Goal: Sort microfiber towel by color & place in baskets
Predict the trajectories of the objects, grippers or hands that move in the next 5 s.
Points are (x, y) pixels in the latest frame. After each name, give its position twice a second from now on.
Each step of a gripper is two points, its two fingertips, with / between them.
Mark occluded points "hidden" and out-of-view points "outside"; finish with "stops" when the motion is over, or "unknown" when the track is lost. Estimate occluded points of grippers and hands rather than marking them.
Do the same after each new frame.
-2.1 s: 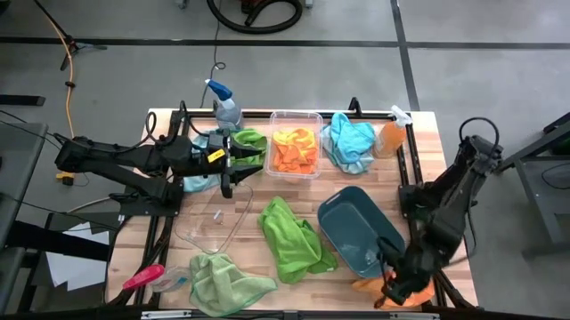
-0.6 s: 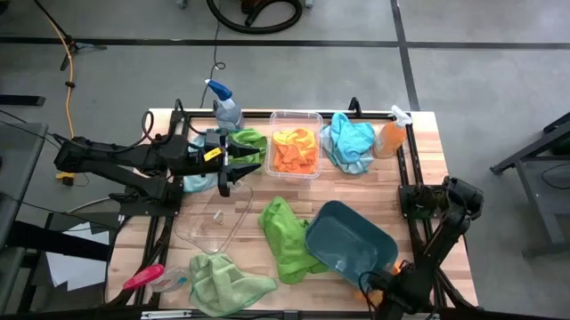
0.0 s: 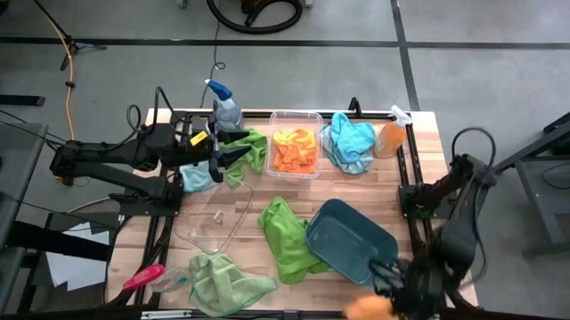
orange towel: (370, 310) (297, 190) (295, 164) (292, 141) (288, 137) (287, 137) (291, 147) stops
robot's left gripper: (250, 134)/(252, 146) (251, 135)/(252, 148) (245, 133)/(242, 147) (245, 131)/(242, 145) (244, 128)/(243, 143) (241, 126)/(241, 142) (237, 121)/(238, 137) (231, 115)/(231, 130) stops
robot's right gripper: (392, 311)/(392, 311) (318, 191)/(318, 191) (294, 126)/(294, 126) (307, 137)/(307, 137) (303, 124)/(303, 124) (294, 128)/(294, 128) (306, 134)/(306, 134) (287, 151)/(287, 151) (288, 160)/(289, 160) (287, 152)/(289, 141) (293, 131)/(296, 120)

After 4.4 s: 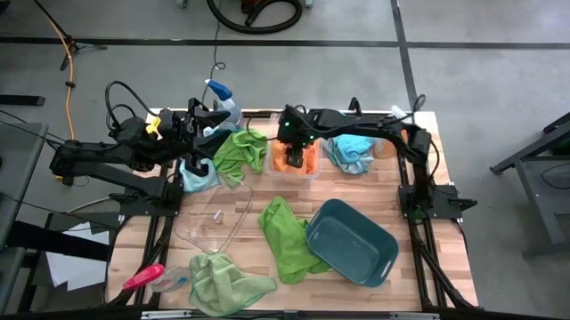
teal plastic basket: (352, 243) (352, 243) (352, 243) (354, 244) (369, 253) (380, 259) stops
bright green towel: (295, 242) (295, 242) (295, 242) (295, 242) (295, 242) (295, 242) (295, 242) (295, 239) (296, 235) (297, 222) (327, 222)
robot's left gripper: (231, 114)/(231, 130) (231, 114)/(232, 130) (232, 115)/(232, 131) (231, 112)/(233, 128) (231, 112)/(233, 127) (233, 113)/(235, 129) (236, 132)/(236, 146) (221, 132)/(221, 147) (223, 131)/(222, 145) (239, 138)/(238, 148) (256, 150)/(255, 161)
robot's right gripper: (287, 154)/(289, 144) (290, 127)/(294, 115) (298, 196)/(298, 195) (306, 210)/(306, 210) (327, 222)/(327, 222) (318, 216)/(318, 216) (296, 232)/(297, 221) (289, 242)/(292, 222) (295, 248)/(297, 231) (295, 204)/(295, 203) (351, 220)/(351, 219)

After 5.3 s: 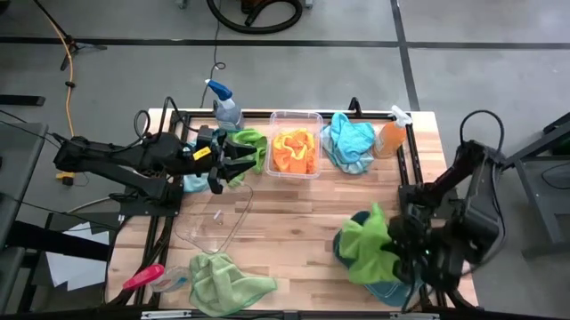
bright green towel: (370, 247) (378, 254) (375, 262) (376, 260) stops
robot's left gripper: (257, 151)/(256, 162) (257, 151)/(256, 163) (257, 151)/(256, 162) (257, 151)/(256, 162) (257, 151)/(256, 163) (257, 150)/(256, 161) (256, 147)/(255, 159) (255, 149)/(253, 161) (253, 156)/(249, 169) (234, 152)/(229, 166) (239, 149)/(237, 163)
robot's right gripper: (381, 244)/(381, 244) (384, 251)/(384, 250) (387, 251)/(387, 251) (376, 251)/(377, 251) (377, 259)/(377, 254) (372, 261)/(370, 252) (381, 262)/(375, 243) (380, 258)/(380, 256) (341, 220)/(342, 219) (283, 199)/(284, 197) (272, 190)/(272, 190)

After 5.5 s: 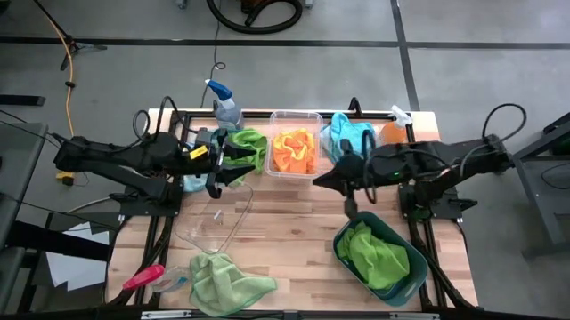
bright green towel: (240, 156) (240, 156) (240, 156) (240, 156) (240, 156) (240, 156) (240, 155) (240, 154) (240, 153) (244, 151) (258, 174)
robot's left gripper: (257, 154)/(255, 167) (262, 159)/(261, 173) (250, 153)/(249, 168) (250, 147)/(250, 160) (251, 147)/(251, 159) (224, 119)/(233, 125) (226, 145)/(236, 146) (233, 147)/(242, 148) (240, 140)/(240, 140) (235, 133)/(235, 133) (257, 161)/(257, 161)
robot's right gripper: (313, 182)/(313, 182) (312, 186)/(312, 186) (311, 184)/(311, 184) (311, 177)/(311, 177) (312, 177)/(312, 175) (312, 169)/(314, 163) (307, 172)/(309, 167) (303, 177)/(305, 172) (302, 176)/(304, 171) (299, 172)/(301, 166) (290, 178)/(293, 165)

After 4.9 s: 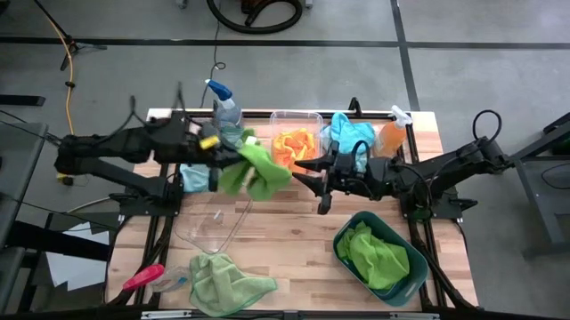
bright green towel: (255, 171) (270, 185) (265, 189) (264, 192) (265, 193) (297, 207) (349, 231) (372, 249) (374, 257) (374, 261) (375, 263)
robot's left gripper: (251, 154)/(251, 154) (265, 169)/(265, 169) (264, 177)/(264, 177) (263, 177)/(263, 177) (263, 177)/(263, 177) (242, 163)/(241, 173) (229, 150)/(231, 160) (233, 147)/(235, 158) stops
robot's right gripper: (292, 174)/(294, 164) (280, 188)/(284, 164) (266, 190)/(270, 166) (263, 189)/(267, 169) (264, 181)/(264, 180) (284, 170)/(284, 170) (346, 189)/(346, 189) (374, 232)/(374, 232) (376, 256)/(376, 256) (370, 255)/(372, 255) (374, 262)/(382, 251)

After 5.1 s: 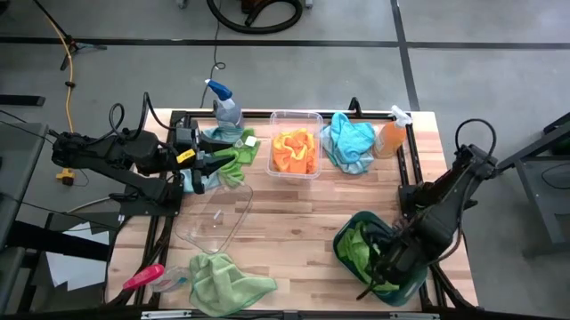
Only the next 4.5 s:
robot's left gripper: (233, 146)/(235, 156) (233, 146)/(235, 156) (238, 149)/(239, 159) (250, 163)/(251, 173) (261, 168)/(262, 177) (264, 222)/(263, 232) (235, 281)/(229, 293) (228, 299)/(221, 309) (228, 286)/(222, 295) (234, 288)/(234, 289)
robot's right gripper: (370, 259)/(378, 247) (341, 218)/(349, 206) (310, 192)/(316, 179) (315, 204)/(319, 192) (300, 201)/(300, 186) (303, 213)/(301, 199) (308, 224)/(305, 213) stops

